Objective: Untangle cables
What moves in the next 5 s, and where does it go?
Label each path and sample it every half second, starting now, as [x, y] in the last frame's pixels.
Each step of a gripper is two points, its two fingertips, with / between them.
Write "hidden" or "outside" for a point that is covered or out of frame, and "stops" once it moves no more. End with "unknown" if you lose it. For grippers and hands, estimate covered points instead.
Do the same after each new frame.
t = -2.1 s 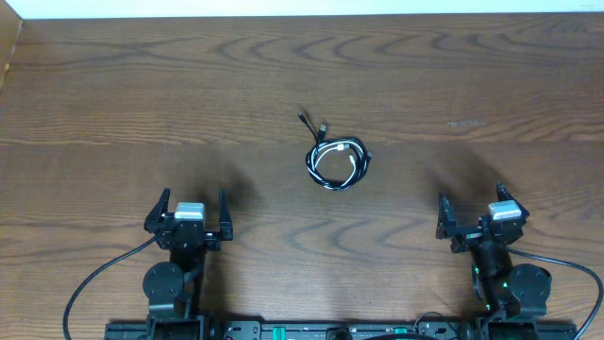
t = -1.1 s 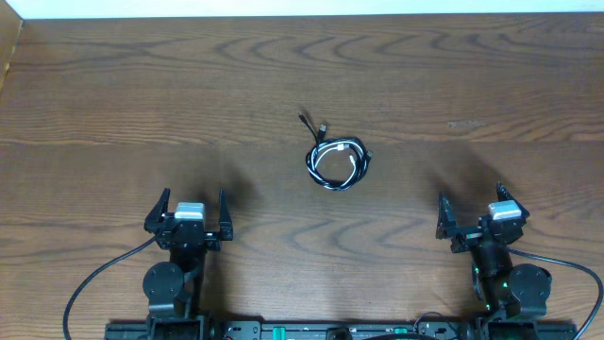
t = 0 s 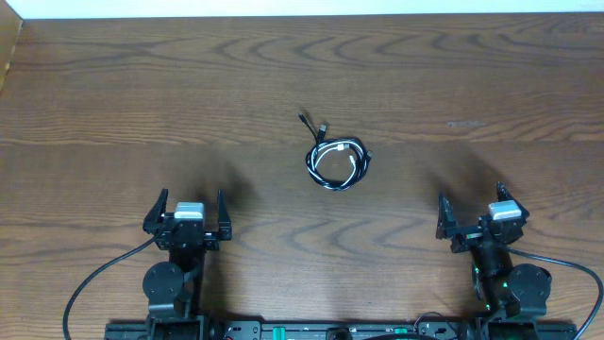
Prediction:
robot's left gripper: [170, 192]/[221, 193] [169, 191]/[220, 191] [181, 189]/[229, 193] [184, 163]/[233, 169] [189, 158]/[237, 165] [182, 160]/[232, 166] [208, 133]/[254, 140] [274, 126]/[309, 136] [292, 140]/[315, 140] [295, 156]/[309, 156] [298, 153]/[311, 153]
robot's right gripper: [441, 194]/[493, 185] [440, 194]/[493, 186] [438, 195]/[490, 185] [436, 196]/[487, 185] [428, 200]/[477, 185] [432, 178]/[482, 163] [429, 135]/[476, 124] [415, 133]/[455, 120] [418, 136]/[448, 128] stops

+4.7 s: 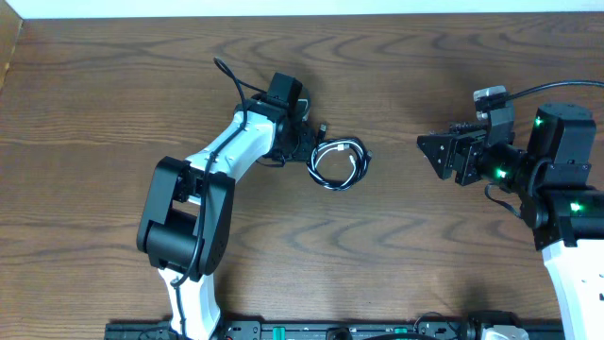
black cable: [336, 159] [336, 159] [336, 159] [338, 159] [348, 164] [358, 168] [364, 168] [369, 158] [373, 151] [372, 151] [331, 171]
white cable: [337, 164] [337, 164] [337, 164] [339, 165] [349, 169] [358, 172] [365, 173] [368, 163] [371, 156] [369, 157] [333, 174]
robot's left gripper: [296, 154]/[309, 154] [300, 152]/[312, 153] [304, 153]/[314, 153] [303, 156]/[312, 156] [306, 158]/[314, 157] [326, 163]/[328, 163] [337, 167]/[338, 167] [350, 146]/[351, 146] [348, 145]/[349, 144] stops
robot's right gripper: [418, 139]/[446, 132] [419, 139]/[448, 133] [419, 140]/[447, 134] [419, 141]/[447, 134] [419, 141]/[448, 134] [420, 141]/[449, 135] [423, 141]/[452, 136] [411, 132]/[434, 130] [381, 139]/[394, 138] [361, 137]/[361, 137] [336, 147]/[336, 147]

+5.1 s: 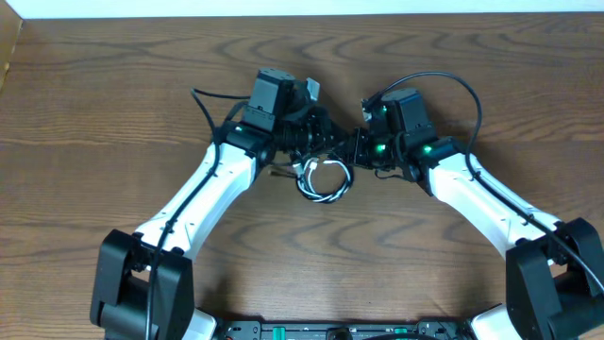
black cable: [321, 176] [320, 176] [320, 176] [320, 177] [320, 177] [327, 146] [336, 122] [340, 116] [335, 116] [330, 115] [333, 119]
white cable: [324, 178] [321, 178] [321, 179] [321, 179] [321, 179] [330, 145] [339, 120] [343, 113] [340, 109] [337, 114] [347, 124]
robot's left gripper: [345, 134]/[346, 133] [333, 151]/[335, 151] [338, 189]/[346, 191] [336, 191]/[345, 195] [339, 193]/[341, 194] [341, 131]/[342, 131] [346, 106]/[346, 105] [347, 95]/[347, 94] [346, 93]/[347, 92] [345, 86]/[345, 85] [335, 116]/[336, 115]
robot's right gripper: [336, 150]/[336, 150] [372, 135]/[386, 142] [387, 148]/[407, 156] [388, 149]/[408, 157] [388, 149]/[409, 157] [385, 130]/[409, 134] [363, 134]/[378, 127] [344, 145]/[354, 126] [334, 135]/[337, 128] [359, 122]/[359, 122] [393, 147]/[393, 147]

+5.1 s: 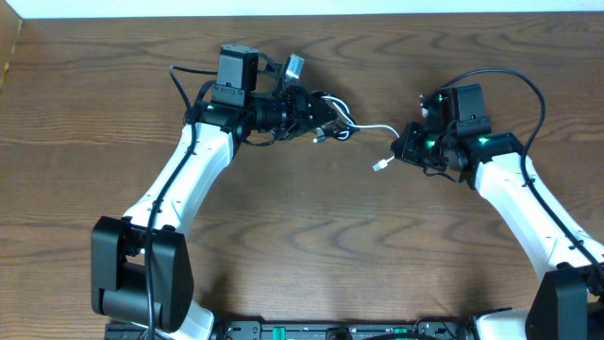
black cable: [333, 120] [329, 129] [327, 135] [334, 146] [350, 152] [360, 153] [371, 154] [369, 158] [378, 159] [372, 156] [373, 153]
white cable: [349, 127] [338, 138] [331, 138] [335, 145] [351, 149] [361, 150] [370, 150] [369, 153] [373, 156] [371, 152] [374, 151]
robot's left gripper: [334, 115]/[335, 115] [333, 119]/[334, 118] [333, 120]/[334, 118] [337, 121]/[338, 120] [319, 120]/[324, 116] [312, 139]/[322, 135] [325, 134]/[339, 130] [354, 142]/[366, 142] [360, 141]/[361, 141] [369, 142]/[370, 141] [373, 132]/[373, 132]
robot's right gripper: [393, 146]/[393, 146] [363, 138]/[382, 134] [336, 151]/[350, 137] [347, 136]/[347, 136] [382, 140]/[382, 140] [369, 144]/[369, 144] [378, 143]/[378, 143] [378, 144]/[378, 144] [401, 154]/[401, 154] [393, 155]/[398, 156] [384, 161]/[408, 165]

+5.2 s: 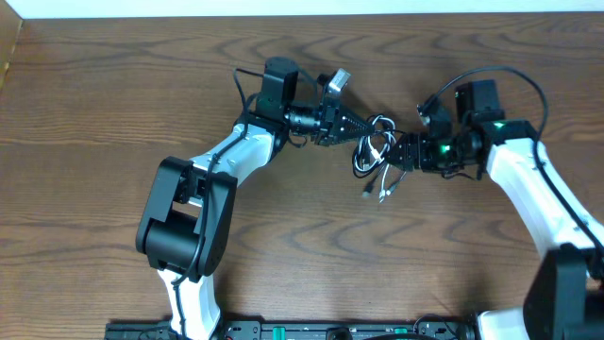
black cable: [376, 151] [370, 156] [370, 159] [372, 160] [373, 163] [376, 165] [380, 164] [365, 167] [362, 156] [361, 138] [346, 139]
white cable: [376, 150] [369, 155] [367, 156] [366, 157] [367, 162] [369, 164] [376, 162] [363, 166] [362, 151] [357, 136] [343, 142]
robot's left gripper: [372, 130]/[373, 130] [366, 132]/[367, 131] [367, 135]/[368, 134] [367, 134]/[367, 133] [361, 148]/[361, 148] [369, 148]/[369, 148] [369, 150]/[369, 150] [369, 150]/[369, 150] [370, 129]/[370, 129] [361, 112]/[361, 111] [333, 137]/[334, 136]
robot's right gripper: [385, 156]/[408, 159] [372, 152]/[386, 147] [360, 147]/[368, 144] [361, 149]/[361, 149] [394, 134]/[394, 134] [395, 132]/[403, 133] [394, 135]/[407, 133] [374, 139]/[392, 140] [369, 143]/[385, 147] [411, 136]/[429, 143] [419, 137]/[444, 144]

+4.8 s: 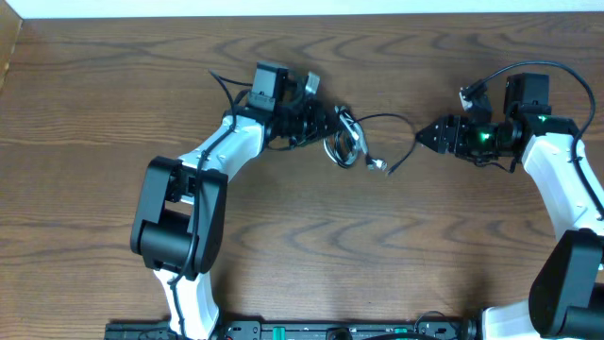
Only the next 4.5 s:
black cable: [361, 140] [335, 141] [347, 156] hidden hidden [363, 168] [359, 181] [381, 183] [367, 181] [364, 183]
white cable: [351, 141] [336, 147] [345, 162] hidden hidden [359, 170] [366, 165] [382, 128] [340, 131] [323, 141]
robot's left gripper: [342, 128]/[343, 127] [337, 132]/[339, 132] [358, 168]/[377, 180] [374, 174]/[394, 191] [394, 158]/[413, 181] [355, 153]/[375, 166] [367, 150]/[369, 151] [358, 114]/[359, 114] [314, 107]/[315, 107] [293, 113]/[295, 113]
robot's right gripper: [418, 136]/[440, 143] [422, 140]/[450, 148] [443, 136]/[470, 147] [465, 130]/[487, 146] [464, 130]/[486, 145] [462, 134]/[485, 150] [449, 136]/[473, 148] [412, 142]/[435, 146] [373, 153]/[392, 150] [351, 161]/[362, 154]

